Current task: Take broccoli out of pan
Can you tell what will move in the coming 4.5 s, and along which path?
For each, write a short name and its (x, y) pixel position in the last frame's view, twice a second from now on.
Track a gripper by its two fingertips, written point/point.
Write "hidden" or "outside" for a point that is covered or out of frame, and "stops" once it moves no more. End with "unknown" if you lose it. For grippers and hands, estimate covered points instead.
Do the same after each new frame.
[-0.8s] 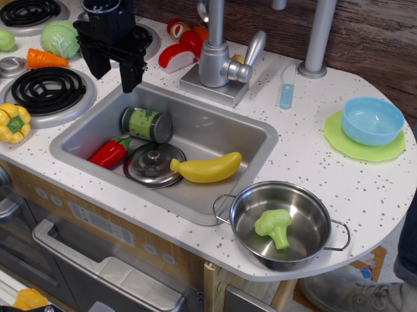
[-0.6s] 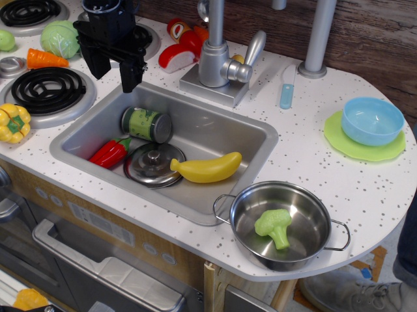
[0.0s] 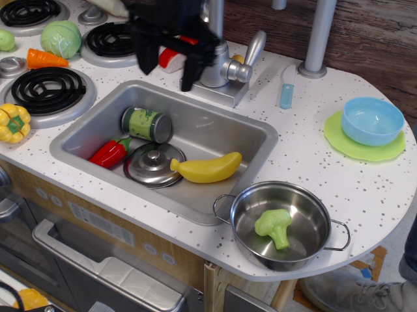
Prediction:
green toy broccoli: (274, 227) (274, 227) (274, 227) (274, 227) (274, 227) (275, 222) (279, 200) (282, 177) (294, 153) (306, 152)
black robot gripper: (146, 74)/(186, 90) (230, 132)/(279, 152) (259, 175)/(308, 200) (258, 206)/(305, 229) (253, 223)/(298, 244) (245, 221)/(287, 240) (250, 201)/(291, 219) (255, 181)/(295, 198) (270, 156)/(306, 173) (284, 156)/(317, 171)

